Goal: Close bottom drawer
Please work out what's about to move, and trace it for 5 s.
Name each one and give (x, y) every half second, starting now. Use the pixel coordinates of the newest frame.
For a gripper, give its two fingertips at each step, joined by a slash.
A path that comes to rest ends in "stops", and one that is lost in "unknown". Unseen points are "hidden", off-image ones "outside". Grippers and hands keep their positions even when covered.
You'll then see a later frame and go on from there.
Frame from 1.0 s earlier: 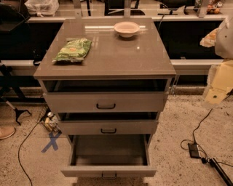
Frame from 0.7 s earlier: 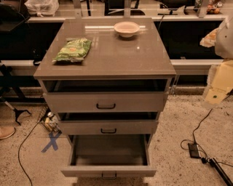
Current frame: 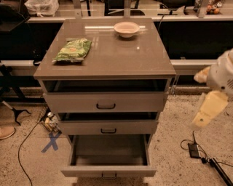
robot gripper with yellow fingers: (195, 128)/(195, 78) (175, 154)/(182, 114) (161, 168)/(169, 139) (149, 175)/(157, 157) (141, 178)/(144, 173) (136, 180)/(138, 177) (132, 182)/(134, 179) (128, 184)/(130, 182) (126, 185)/(128, 183) (128, 185)/(129, 182) (129, 183)/(130, 181)

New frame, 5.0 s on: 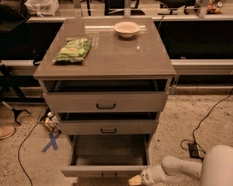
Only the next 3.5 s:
gray drawer with black handle: (109, 156) (109, 156) (109, 150) (109, 144) (110, 141) (110, 140) (110, 138) (110, 137)
robot gripper with yellow fingers: (129, 183)/(130, 181) (132, 177)/(133, 175) (133, 171)/(134, 169) (130, 164)/(131, 162) (129, 160)/(130, 158) (129, 156)/(130, 154) (127, 152)/(129, 150) (126, 149)/(127, 147)

